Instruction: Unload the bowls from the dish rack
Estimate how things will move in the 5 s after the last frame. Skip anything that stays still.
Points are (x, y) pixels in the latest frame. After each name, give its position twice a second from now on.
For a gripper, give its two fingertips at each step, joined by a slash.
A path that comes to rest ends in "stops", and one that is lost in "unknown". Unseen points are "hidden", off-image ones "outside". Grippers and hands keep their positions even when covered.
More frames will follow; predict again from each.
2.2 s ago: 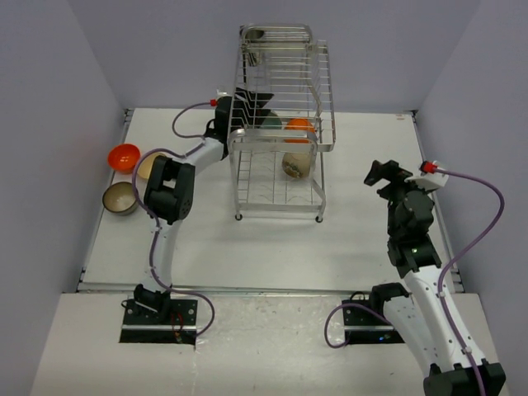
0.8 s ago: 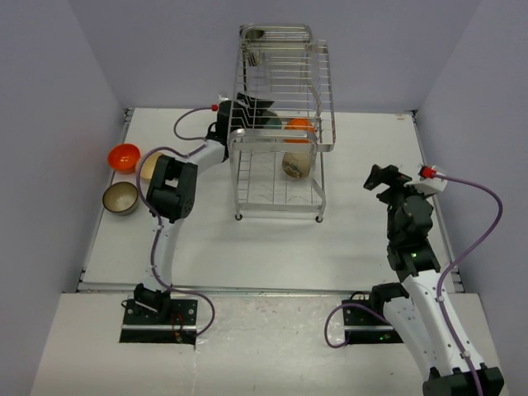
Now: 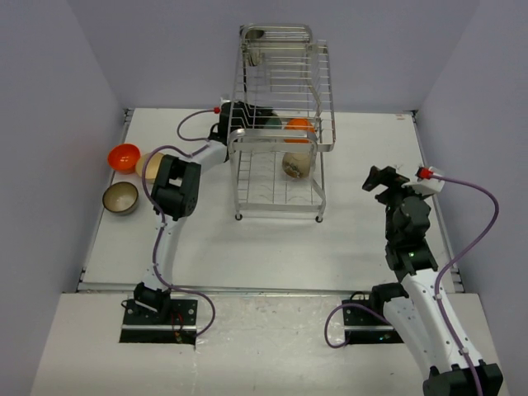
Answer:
pale green bowl: (268, 126) (269, 125) (268, 122) (266, 120) (264, 118) (262, 117) (257, 116) (233, 122) (210, 135) (187, 163) (164, 194)
robot's left gripper: (270, 112)/(271, 109) (270, 109)/(270, 109) (269, 110)/(269, 110) (267, 114)/(267, 114) (264, 114)/(264, 114) (261, 109)/(261, 109) (256, 110)/(256, 110) (238, 116)/(238, 116) (214, 130)/(214, 130) (192, 157)/(192, 157) (172, 184)/(172, 184)
robot's right gripper: (374, 166)/(402, 178) (372, 166)/(400, 177) (372, 166)/(400, 177) (371, 166)/(400, 177) (369, 168)/(397, 179) (369, 168)/(397, 179) (369, 168)/(397, 178) (366, 168)/(394, 177) (362, 168)/(388, 176) stops

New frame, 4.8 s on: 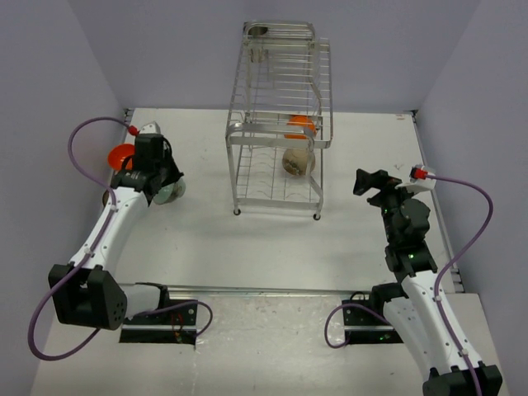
pale green bowl: (169, 189) (156, 202) (151, 203) (154, 193) (158, 195) (162, 199) stops
robot's left gripper: (176, 173)/(176, 173) (167, 193)/(167, 193) (165, 190)/(165, 190) (167, 183)/(167, 183) (173, 187)/(173, 187) (174, 190)/(180, 188) (172, 182)/(186, 176) (203, 146)/(208, 143) (218, 141)/(226, 135) (227, 130)/(233, 126) (229, 135)/(239, 128)
robot's right gripper: (359, 169)/(386, 177) (359, 169)/(386, 177) (357, 170)/(383, 177) (357, 170)/(383, 177) (357, 170)/(383, 177) (357, 170)/(383, 177) (356, 162)/(383, 171) (358, 134)/(383, 147) (344, 129)/(365, 142) (331, 137)/(331, 137) (321, 148)/(321, 148)

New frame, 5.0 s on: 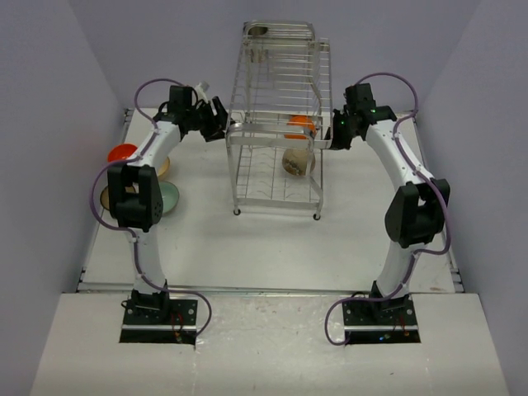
beige patterned bowl: (299, 161) (299, 161) (291, 159) (286, 158) stops
robot's left gripper: (228, 135)/(239, 128) (233, 142)/(242, 134) (239, 142)/(248, 134) (244, 144)/(253, 136) (254, 151)/(262, 143) (257, 154)/(266, 145) (258, 154)/(265, 147) (259, 155)/(266, 148) (259, 156)/(266, 148) (265, 158)/(272, 151) (267, 158)/(274, 151)
robot's right gripper: (321, 147)/(321, 147) (318, 157)/(318, 157) (313, 162)/(313, 162) (302, 161)/(302, 161) (302, 162)/(303, 163) (298, 159)/(315, 167) (292, 151)/(311, 161) (284, 148)/(301, 159) (284, 150)/(300, 162) (282, 150)/(296, 162) (282, 150)/(296, 161)

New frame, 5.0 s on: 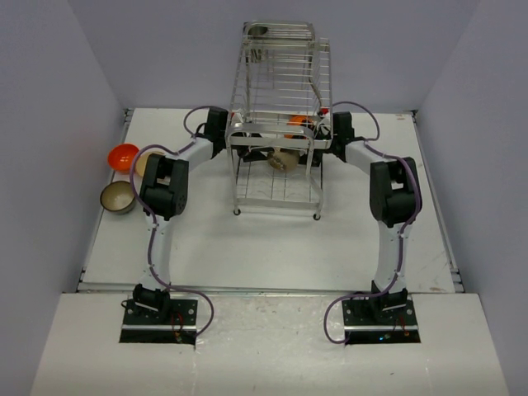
beige patterned bowl: (283, 157) (287, 152) (285, 152) (284, 148) (282, 144) (279, 139) (273, 134) (267, 130) stops
robot's left gripper: (267, 158)/(274, 151) (268, 158)/(274, 151) (269, 158)/(275, 151) (269, 159)/(275, 151) (270, 155)/(276, 147) (270, 154)/(276, 146) (270, 153)/(276, 145) (268, 156)/(274, 148) (264, 152)/(271, 145) (263, 153)/(270, 146) (249, 146)/(257, 139)
robot's right gripper: (282, 150)/(296, 161) (284, 144)/(298, 155) (284, 145)/(297, 156) (284, 138)/(294, 150) (282, 135)/(291, 146) (281, 134)/(285, 141) (278, 135)/(279, 136) (274, 137)/(274, 137) (274, 137)/(274, 137) (279, 141)/(279, 141) (285, 139)/(288, 144)

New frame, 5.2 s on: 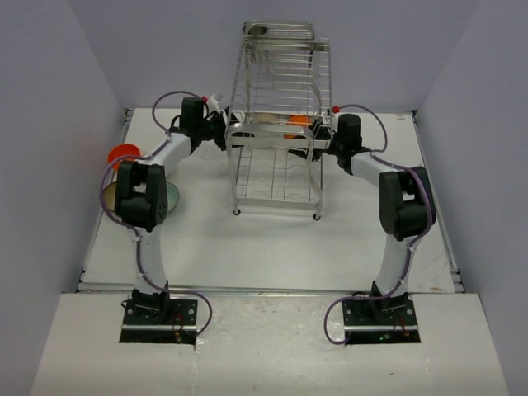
beige patterned bowl: (266, 128) (266, 128) (266, 128) (267, 128) (267, 128) (267, 128) (266, 130) (268, 130) (268, 128) (265, 116) (241, 113)
robot's left gripper: (245, 144)/(254, 136) (257, 158)/(264, 146) (258, 138)/(261, 125) (269, 127)/(272, 115) (272, 120)/(272, 117) (271, 121)/(272, 120) (268, 128)/(268, 127) (271, 125)/(270, 124) (269, 127)/(269, 126) (265, 108)/(265, 107) (247, 117)/(247, 116)
robot's right gripper: (286, 144)/(289, 150) (303, 149)/(308, 155) (326, 151)/(333, 156) (338, 161)/(345, 166) (340, 162)/(346, 167) (340, 168)/(346, 172) (338, 174)/(343, 178) stops

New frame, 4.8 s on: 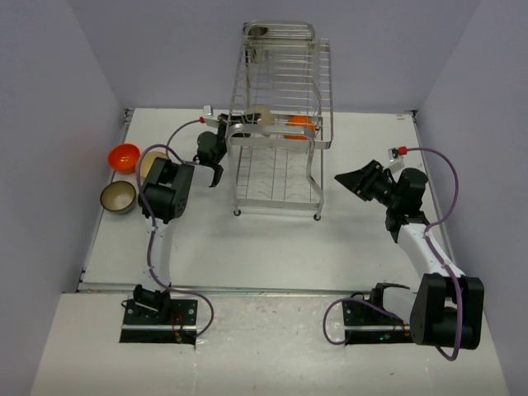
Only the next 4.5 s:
beige patterned bowl: (260, 120) (220, 106) (162, 135) (150, 149) (145, 159) (149, 163) stops
robot's left gripper: (259, 114)/(259, 114) (226, 101)/(226, 101) (176, 122)/(177, 122) (158, 140)/(159, 140) (157, 151)/(158, 151) (166, 158)/(166, 158) (166, 163)/(167, 163) (163, 162)/(167, 162) (155, 153)/(166, 151) (182, 124)/(193, 119)
robot's right gripper: (336, 176)/(341, 180) (335, 176)/(340, 179) (335, 177)/(340, 180) (335, 176)/(340, 179) (334, 179)/(339, 182) (334, 179)/(339, 182) (336, 179)/(341, 182) (336, 179)/(341, 182) (336, 179)/(340, 182) (337, 152)/(342, 158)

